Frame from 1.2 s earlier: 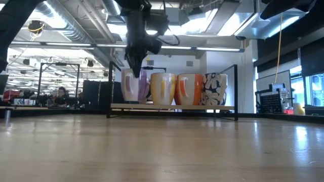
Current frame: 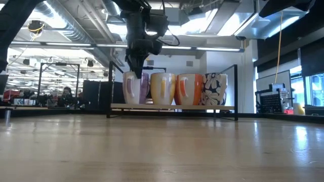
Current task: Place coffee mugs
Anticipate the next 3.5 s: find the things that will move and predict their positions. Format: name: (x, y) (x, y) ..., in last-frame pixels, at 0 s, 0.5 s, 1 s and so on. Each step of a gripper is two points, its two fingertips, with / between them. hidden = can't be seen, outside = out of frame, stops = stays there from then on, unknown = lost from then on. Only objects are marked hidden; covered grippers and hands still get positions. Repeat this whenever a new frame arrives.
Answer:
robot's left gripper: (137, 79)/(138, 78) (138, 37)/(139, 33) (121, 12)/(119, 7) (101, 18)/(99, 12) (99, 19)/(94, 12) (88, 30)/(83, 23) (82, 39)/(77, 34) (90, 50)/(87, 45)
robot's right gripper: outside/(263, 5) outside (249, 2)/(249, 4) (254, 8)/(253, 9) (261, 15)/(260, 16) (265, 27)/(264, 29) (262, 25)/(261, 27) (264, 30)/(263, 31)

